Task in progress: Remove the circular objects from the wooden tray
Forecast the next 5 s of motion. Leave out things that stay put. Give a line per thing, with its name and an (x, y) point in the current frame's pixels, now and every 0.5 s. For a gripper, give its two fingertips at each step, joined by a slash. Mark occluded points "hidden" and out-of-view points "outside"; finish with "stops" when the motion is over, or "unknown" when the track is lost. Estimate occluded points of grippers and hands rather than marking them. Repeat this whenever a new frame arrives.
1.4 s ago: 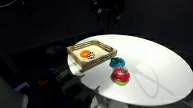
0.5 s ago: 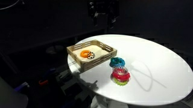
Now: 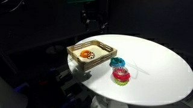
gripper: (101, 33)/(88, 31) (98, 35)/(86, 34) (98, 36)/(86, 35) (95, 41)/(84, 40) (93, 49)/(83, 47) (93, 53)/(83, 51) (93, 53)/(84, 50) (93, 54)/(85, 52) (93, 54)/(86, 52) (93, 54)/(87, 52) (91, 53)/(90, 53)

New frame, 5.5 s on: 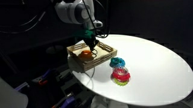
black and white striped ring: (94, 52) (105, 48) (116, 44) (116, 50) (117, 56) (112, 60) (107, 64) (106, 66) stops
gripper: (93, 51)/(91, 50) (102, 43)/(101, 43) (114, 43)/(113, 43) (119, 49)/(117, 48) (115, 55)/(114, 55) (116, 57)/(109, 55) (113, 50)/(103, 47) (105, 44)/(96, 41) (100, 47)/(90, 44) (97, 51)/(87, 49) (96, 54)/(87, 52)

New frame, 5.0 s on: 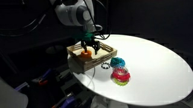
orange ring: (86, 54) (86, 54) (91, 51) (96, 48) (101, 49) (106, 53) (111, 57) (111, 61) stops
gripper: (96, 54)/(87, 52) (94, 56)/(87, 54) (92, 55)/(90, 55) (97, 51)/(96, 51) (108, 48)/(106, 47) (117, 52)/(116, 52) (117, 59)/(116, 58) (117, 63)/(113, 61) (120, 61)/(110, 56) (116, 51)/(105, 47) (108, 44)/(97, 39)

